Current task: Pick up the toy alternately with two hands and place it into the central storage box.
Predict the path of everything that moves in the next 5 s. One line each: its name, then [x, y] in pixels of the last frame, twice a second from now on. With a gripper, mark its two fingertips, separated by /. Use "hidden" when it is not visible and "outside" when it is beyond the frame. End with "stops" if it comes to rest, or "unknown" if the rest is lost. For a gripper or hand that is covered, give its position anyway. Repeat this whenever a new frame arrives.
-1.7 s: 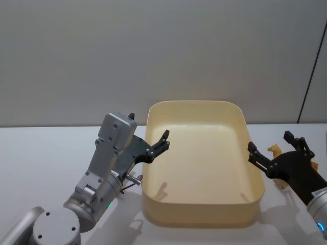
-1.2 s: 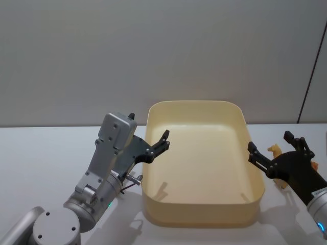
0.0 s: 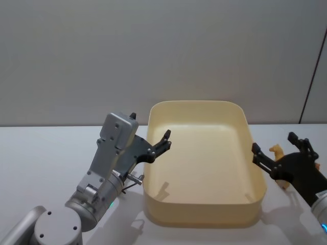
orange toy tiger: [313, 181] [313, 181] [313, 181] [313, 181] [313, 181] [313, 181] [317, 180] [317, 169] [307, 134] [265, 136] [224, 177]
right gripper: [254, 145]/[291, 134] [270, 158]/[307, 147] [293, 174]/[324, 164] [306, 187]/[326, 178] [303, 190]/[326, 182] [307, 188]/[326, 183] [313, 187]/[325, 183] [313, 176]/[325, 173] [301, 142]/[314, 139] [261, 130]/[276, 125] [218, 128]/[239, 120]

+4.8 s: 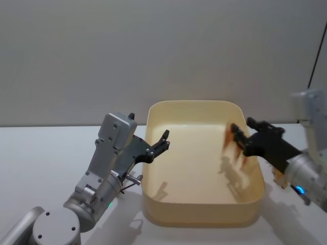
orange toy tiger: [235, 143] [222, 177] stops
yellow toy animal: [281, 166] [281, 166] [281, 166] [281, 166] [281, 166] [281, 166] [280, 164] [280, 148] [281, 127] [264, 114] [231, 146]
right gripper: [233, 126]/[249, 120] [214, 128]/[240, 118] [239, 127]/[271, 116] [275, 139]/[309, 129] [289, 161]/[323, 153] [280, 170]/[310, 162] [274, 171]/[292, 165] [275, 155]/[290, 150] [277, 136]/[291, 132] [260, 123]/[274, 119] [231, 128]/[247, 123]

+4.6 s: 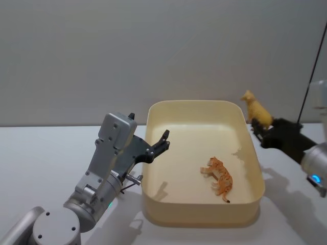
yellow toy animal: [258, 112] [225, 155] [221, 160] stops
black toy panther: hidden hidden hidden hidden [116, 173] [116, 173] [116, 173] [115, 172] [115, 172] [115, 170] [111, 151]
left gripper: [132, 114]/[168, 131] [132, 114]/[168, 131] [134, 114]/[169, 131] [118, 126]/[154, 141] [102, 139]/[138, 151] [86, 164]/[124, 175] [92, 169]/[125, 180] [96, 165]/[125, 175] [100, 161]/[125, 170] [109, 161]/[122, 165] [104, 142]/[117, 147]
right gripper: [254, 121]/[268, 118] [225, 130]/[242, 124] [216, 132]/[244, 122] [226, 125]/[255, 115] [236, 117]/[267, 109] [238, 116]/[268, 108] stops

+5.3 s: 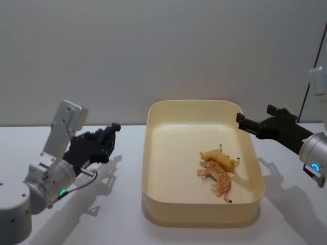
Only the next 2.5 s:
black toy panther: [108, 139] [122, 123] [150, 122] [176, 151] [192, 176] [195, 181]
left gripper: [101, 131]/[113, 136] [117, 115]/[129, 122] [145, 115]/[157, 125] [177, 122]/[188, 134] [201, 125]/[216, 149] [211, 127]/[227, 156]

